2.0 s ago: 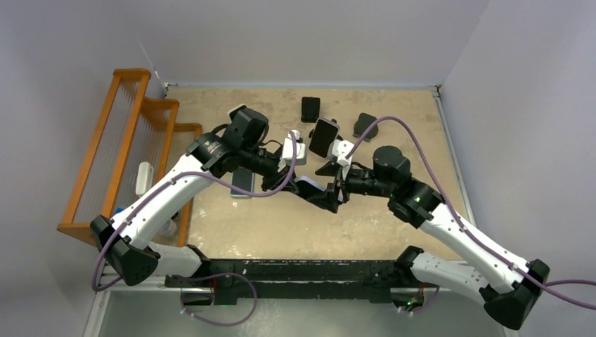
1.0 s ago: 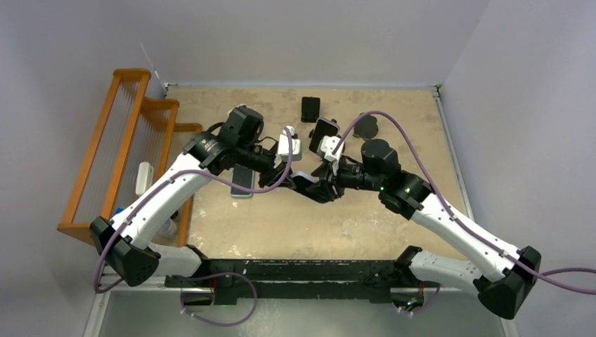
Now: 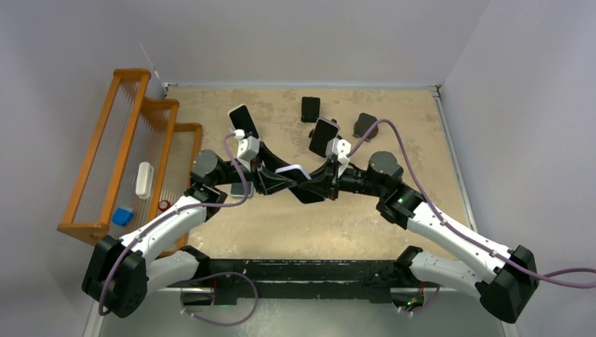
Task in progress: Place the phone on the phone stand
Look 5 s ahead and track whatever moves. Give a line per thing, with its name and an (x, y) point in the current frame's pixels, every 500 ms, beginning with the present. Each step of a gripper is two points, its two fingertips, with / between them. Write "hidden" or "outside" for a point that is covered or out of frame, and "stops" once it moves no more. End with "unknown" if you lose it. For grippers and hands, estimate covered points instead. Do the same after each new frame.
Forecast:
black phone with white case: (300, 184) (299, 181) (299, 177) (299, 165) (299, 121) (302, 114) (304, 107) (306, 104) (306, 109) stops
robot's left gripper: (296, 169)/(297, 181) (297, 172)/(296, 176) (299, 172)/(298, 175) (302, 155)/(301, 159) (304, 99)/(304, 102) (306, 82)/(306, 84) (309, 89)/(309, 92) (309, 92)/(309, 95) (311, 99)/(310, 102) (309, 104)/(309, 106) (312, 90)/(312, 93)
robot's right gripper: (299, 183)/(299, 181) (296, 186)/(296, 184) (297, 186)/(297, 184) (313, 165)/(329, 143) (329, 146)/(351, 128) (322, 145)/(342, 128) (300, 142)/(319, 125) (297, 142)/(314, 126) (300, 140)/(316, 124) stops

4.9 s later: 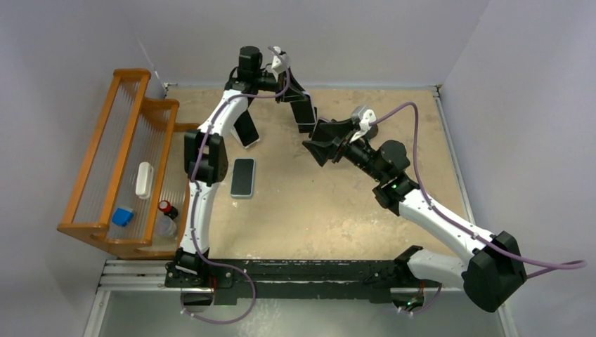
robot's left gripper: (309, 95)/(309, 98) (319, 90)/(319, 93) (316, 96)/(316, 98) (315, 100)/(315, 102) (313, 101)/(315, 109) (310, 106)/(313, 118) (294, 111)/(298, 125) (290, 106)/(297, 123) (246, 91)/(269, 103) (229, 186)/(253, 183) (234, 177)/(257, 175)
robot's right gripper: (304, 140)/(319, 124) (304, 140)/(319, 124) (303, 141)/(318, 125) (303, 141)/(318, 125) (305, 141)/(319, 125) (305, 141)/(319, 126) (305, 146)/(319, 130) (311, 149)/(325, 131) stops

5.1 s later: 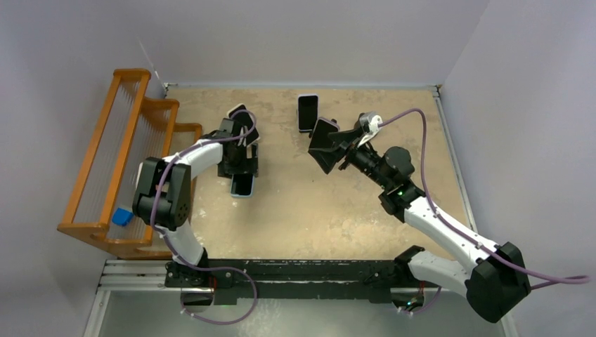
black phone with light blue case: (243, 178) (243, 178) (246, 178) (255, 196) (263, 215) (270, 218) (276, 218) (278, 217) (278, 217) (283, 210) (302, 169)
robot's left gripper: (234, 177)/(257, 175) (233, 188)/(257, 186) (238, 189)/(256, 189) (246, 195)/(265, 195) (253, 226)/(271, 226) (261, 228)/(277, 229) (267, 227)/(283, 229) (270, 228)/(284, 230) (270, 228)/(285, 230) (273, 218)/(288, 223) (263, 206)/(279, 212)
robot's right gripper: (310, 148)/(328, 134) (310, 150)/(328, 135) (313, 149)/(331, 134) (310, 150)/(327, 136) (301, 188)/(315, 184) (285, 203)/(298, 206) (279, 204)/(289, 206) (280, 203)/(285, 204) (279, 202)/(280, 203) (283, 193)/(285, 192) (294, 163)/(296, 161)

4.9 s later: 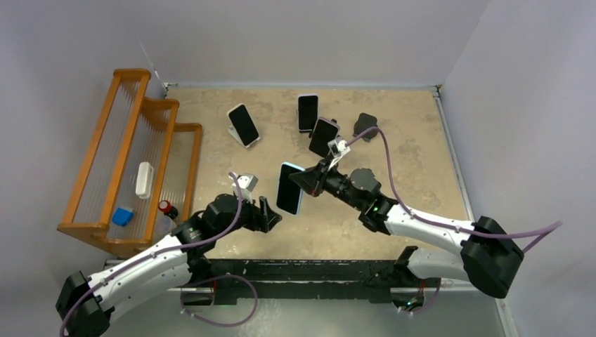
black phone with light blue case: (291, 188) (340, 103) (368, 107) (367, 112) (368, 112) (368, 115) stops
robot's left gripper: (264, 210)/(280, 216) (262, 205)/(279, 212) (268, 206)/(284, 214) (273, 204)/(290, 211) (274, 205)/(291, 213) (276, 203)/(292, 211) (276, 203)/(292, 211) (276, 202)/(292, 210) (276, 202)/(293, 210) (274, 188)/(294, 199) (246, 123)/(271, 132)
robot's right gripper: (291, 173)/(292, 172) (346, 84)/(349, 84) (376, 91)/(378, 90) (368, 101)/(370, 100) (369, 105)/(370, 104) (369, 105)/(370, 104) (368, 109)/(370, 108) (369, 108)/(373, 106) (370, 105)/(387, 97) (402, 86)/(425, 91) (375, 116)/(397, 120)

